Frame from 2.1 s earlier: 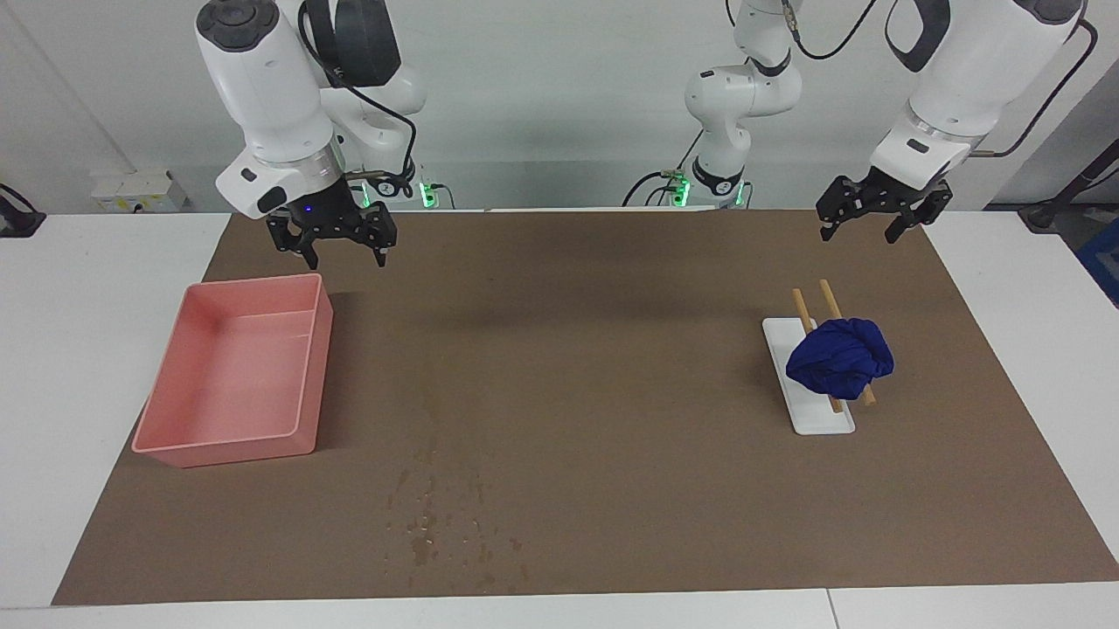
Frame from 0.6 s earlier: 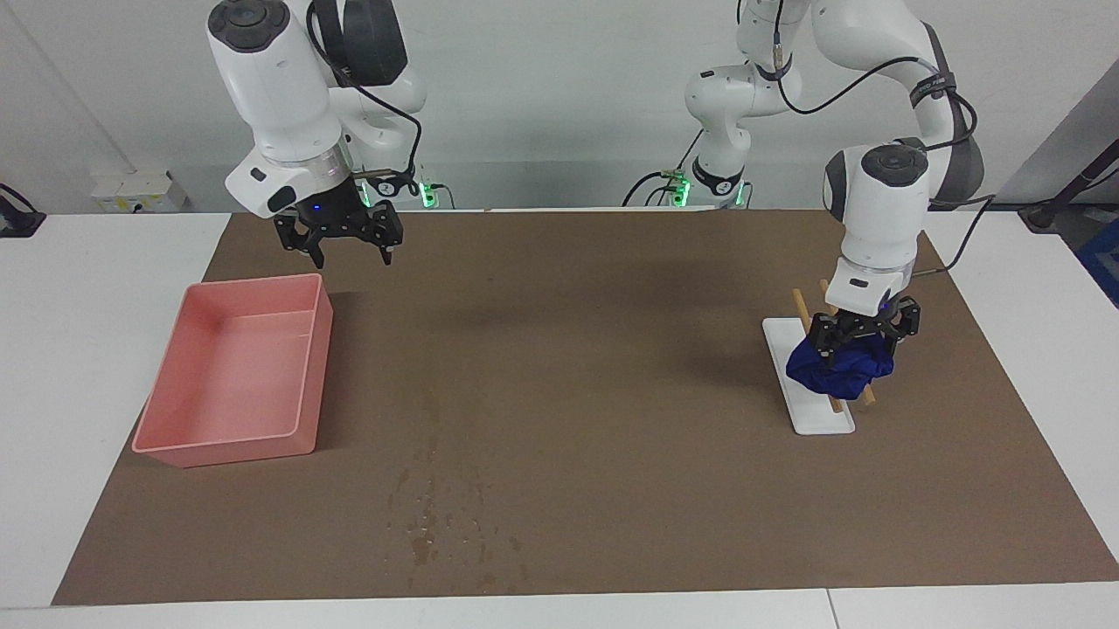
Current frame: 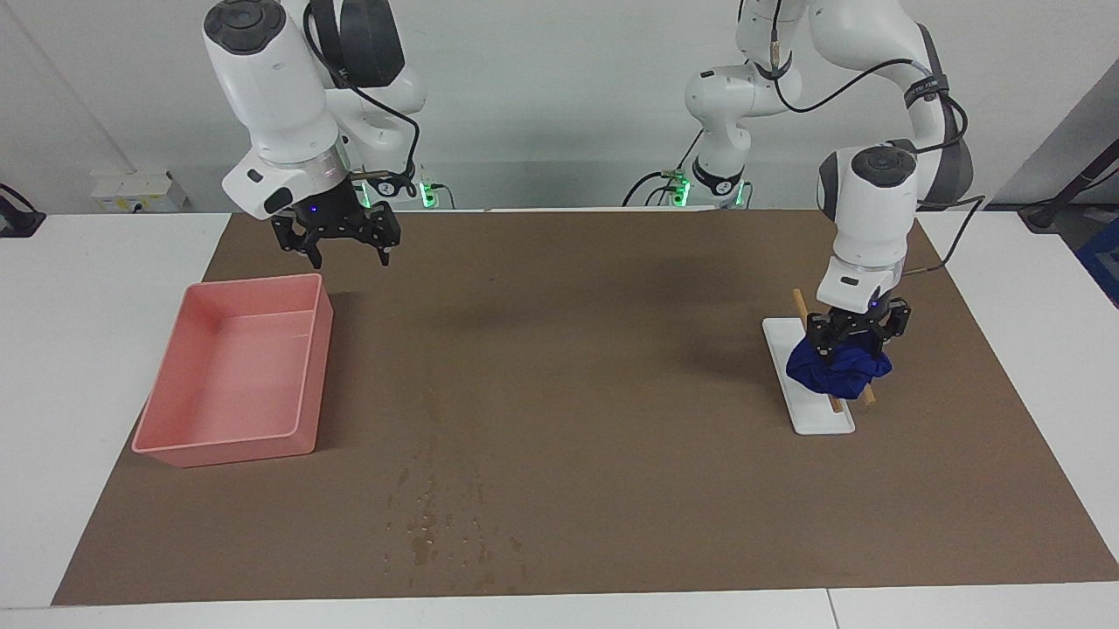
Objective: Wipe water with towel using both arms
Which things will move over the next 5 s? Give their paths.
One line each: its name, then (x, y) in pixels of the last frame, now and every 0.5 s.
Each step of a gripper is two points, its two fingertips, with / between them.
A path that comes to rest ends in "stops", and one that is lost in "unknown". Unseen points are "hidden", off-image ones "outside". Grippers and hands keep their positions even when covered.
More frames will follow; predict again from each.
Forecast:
dark blue towel: (837, 362) (839, 362) (840, 359) (806, 344) (726, 320) (632, 297) (590, 286) (581, 277) (580, 276) (566, 277) (524, 275)
robot's left gripper: (830, 361)/(876, 353) (856, 358)/(866, 356) (861, 353)/(867, 351) (829, 338)/(832, 335) (741, 313)/(740, 309) (651, 287)/(650, 283) (607, 276)/(607, 272) (596, 264)/(596, 260) (592, 261)/(592, 257) (593, 265)/(593, 245) (657, 295)/(663, 266)
robot's right gripper: (320, 263)/(383, 261) (344, 262)/(402, 260) (377, 253)/(427, 260) (414, 248)/(451, 263) (486, 245)/(502, 273) (539, 249)/(534, 285) (582, 252)/(579, 285) (582, 259)/(581, 285) (581, 268)/(583, 282) (577, 267)/(582, 277) (514, 265)/(529, 270)

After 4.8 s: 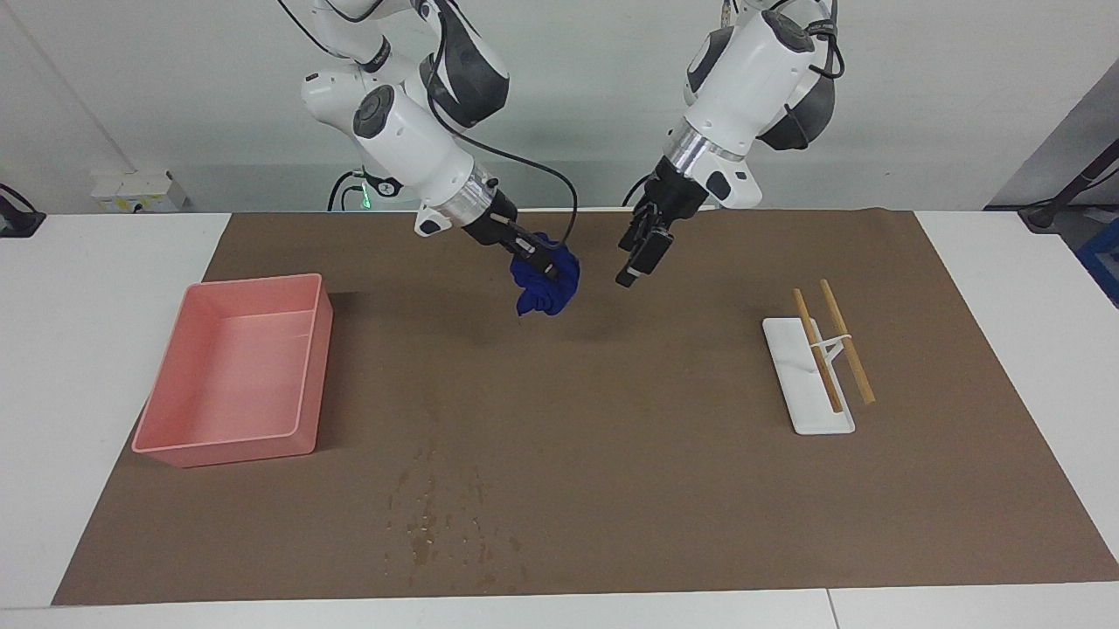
dark blue towel: (546, 278) (490, 271) (470, 264) (448, 265) (441, 270) (438, 284) (414, 320) (405, 356) (416, 392) (427, 431) (431, 445)
robot's left gripper: (625, 283)/(626, 251) (714, 306)/(742, 287) (781, 279)/(833, 275) (801, 237)/(858, 235) (795, 240)/(852, 238) (799, 244)/(857, 243) (799, 244)/(857, 243) (800, 244)/(858, 243) (794, 244)/(852, 243) (802, 245)/(859, 243) (805, 246)/(862, 243)
robot's right gripper: (540, 268)/(552, 276) (471, 262)/(489, 263) (462, 251)/(480, 251) (437, 253)/(454, 253) (430, 255)/(447, 255) (431, 280)/(447, 279) (396, 318)/(413, 315) (393, 364)/(412, 360) (404, 395)/(423, 390) (409, 434)/(430, 428) (416, 452)/(436, 447)

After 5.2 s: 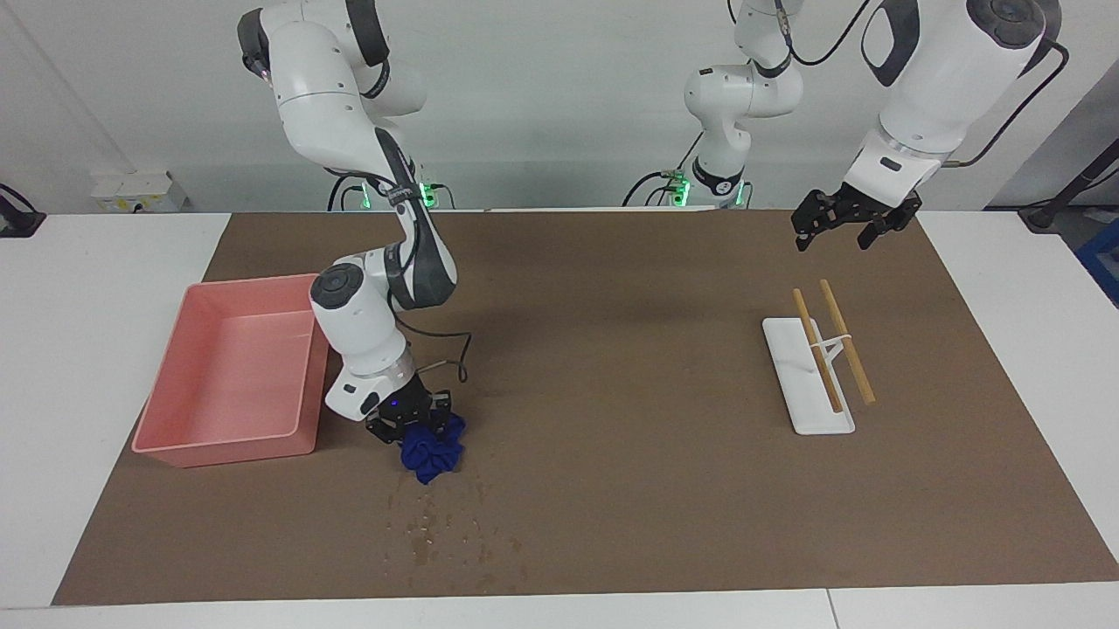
dark blue towel: (432, 446) (437, 405) (446, 354) (455, 320) (448, 339) (417, 388) (415, 429) (422, 444) (473, 428) (477, 393) (460, 385)
robot's right gripper: (416, 447)/(436, 441) (415, 401)/(434, 396) (425, 349)/(442, 347) (445, 308)/(462, 306) (435, 340)/(452, 337) (402, 393)/(420, 387) (397, 437)/(417, 431) (406, 450)/(426, 446) (467, 426)/(484, 427) (467, 392)/(484, 393) (445, 384)/(463, 380)

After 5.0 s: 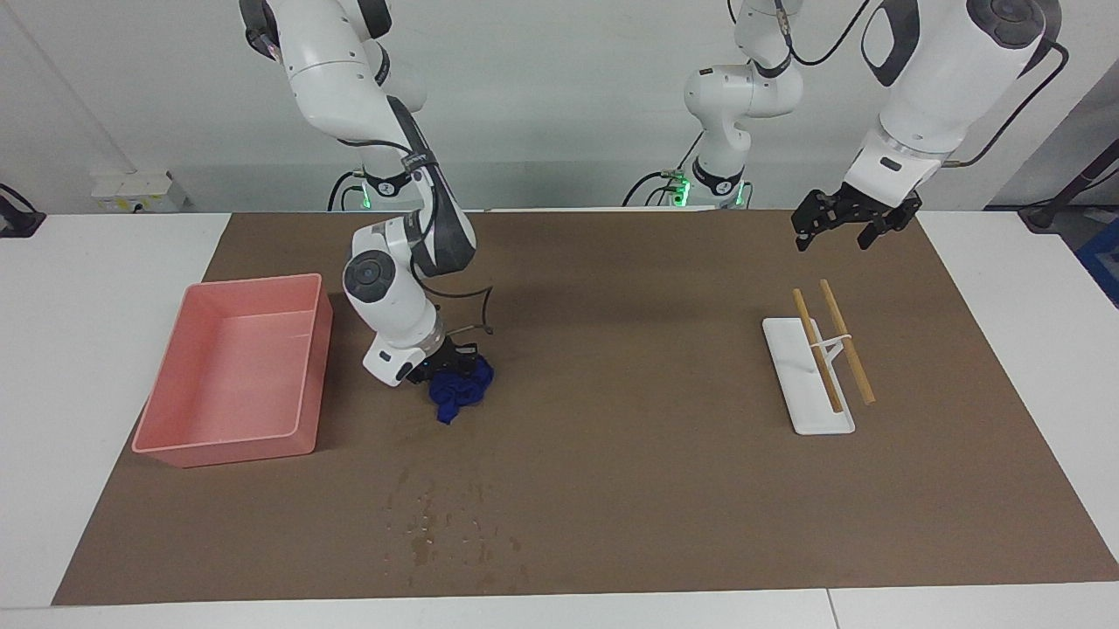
dark blue towel: (460, 384) (403, 414) (359, 422) (316, 374) (262, 350) (234, 362) (268, 390) stops
robot's right gripper: (444, 384)/(462, 381) (385, 419)/(403, 410) (338, 429)/(357, 419) (296, 373)/(319, 364) (203, 333)/(229, 324) (207, 351)/(232, 341) (192, 347)/(254, 322) (200, 302)/(269, 280) (233, 215)/(304, 199) (254, 210)/(324, 201) (254, 210)/(322, 205)

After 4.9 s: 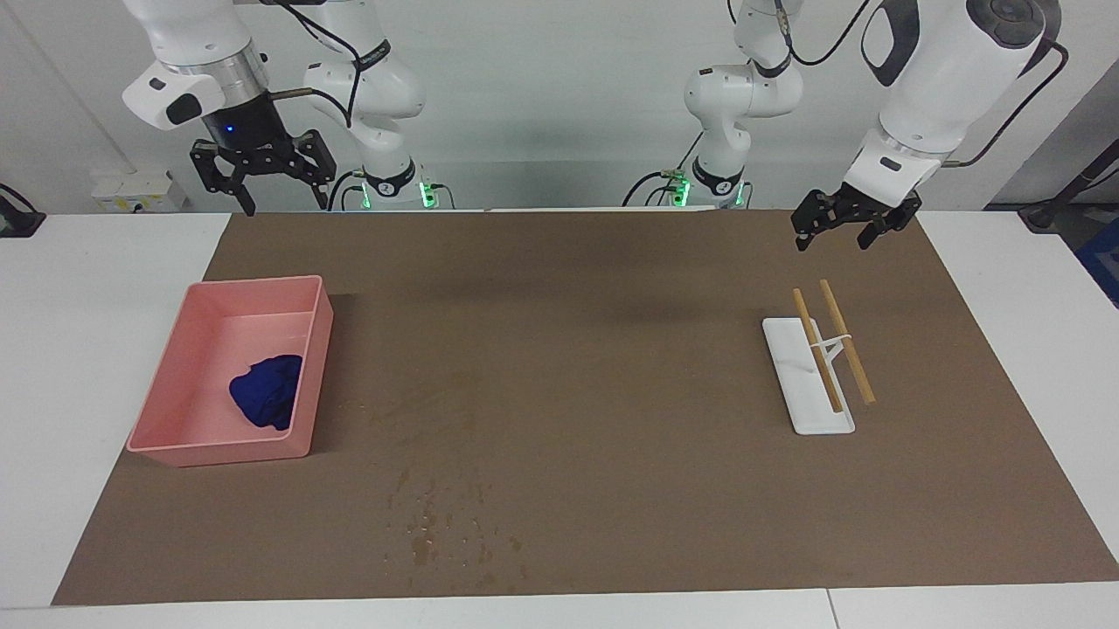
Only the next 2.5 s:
robot's right gripper: (253, 210)/(321, 204) (251, 227)/(320, 220) (256, 236)/(324, 228) (248, 233)/(315, 227) stops

